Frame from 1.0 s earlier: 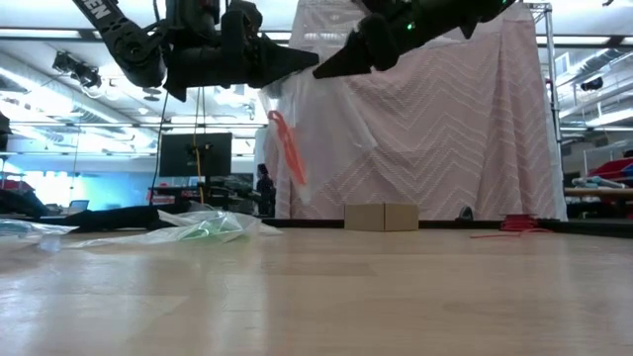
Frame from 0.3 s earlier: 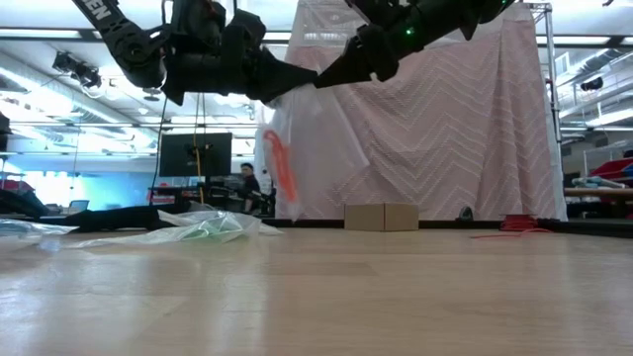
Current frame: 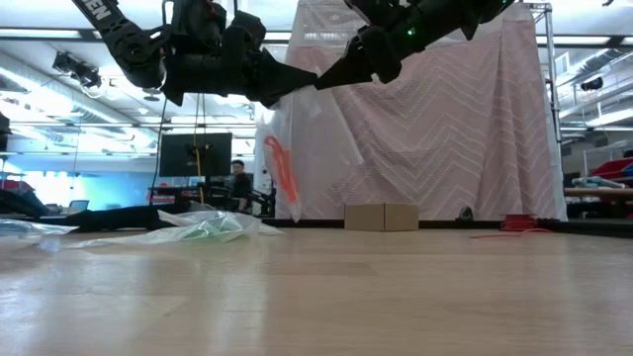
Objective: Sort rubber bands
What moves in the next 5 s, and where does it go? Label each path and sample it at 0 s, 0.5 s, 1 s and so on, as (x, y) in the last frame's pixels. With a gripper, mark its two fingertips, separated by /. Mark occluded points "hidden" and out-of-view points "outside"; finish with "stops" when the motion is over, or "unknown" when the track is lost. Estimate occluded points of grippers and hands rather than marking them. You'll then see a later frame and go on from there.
clear plastic bag with orange rubber bands: (307, 145) (307, 136) (303, 115) (304, 88) (304, 64) (304, 62) (306, 60) (289, 34) (289, 51) (303, 99) (311, 166)
robot's left gripper: (316, 78)/(316, 78) (320, 66)/(320, 66) (319, 43)/(319, 43) (307, 5)/(307, 5) outside outside outside outside (235, 4)/(235, 4) (254, 29)/(254, 29) (313, 100)/(313, 100)
robot's right gripper: (316, 83)/(316, 83) (321, 89)/(321, 89) (323, 97)/(323, 97) (326, 105)/(326, 105) (329, 110)/(329, 110) (329, 110)/(329, 110) (335, 114)/(335, 112) (374, 66)/(375, 64) (379, 69)/(380, 67) (374, 71)/(375, 69) (375, 72)/(376, 71)

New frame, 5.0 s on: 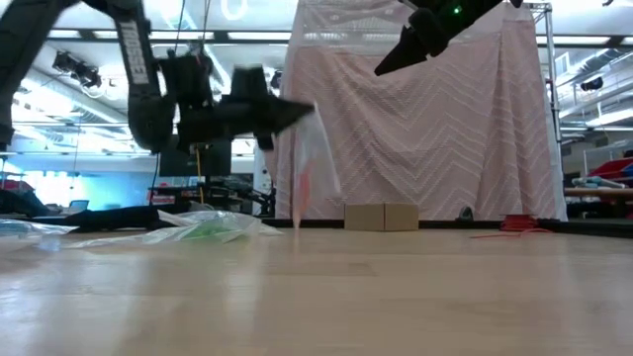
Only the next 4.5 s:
clear plastic bag with orange rubber bands: (311, 166) (324, 152) (308, 181) (350, 218) (367, 232) stops
robot's left gripper: (313, 100)/(313, 100) (323, 89)/(323, 89) (323, 125)/(320, 120) (301, 112)/(286, 92) outside outside outside outside stops
robot's right gripper: (375, 72)/(376, 71) (378, 76)/(379, 75) (377, 76)/(379, 75) (378, 73)/(378, 73) outside outside/(490, 10) (528, 12)/(501, 32) (524, 33)/(498, 51) stops

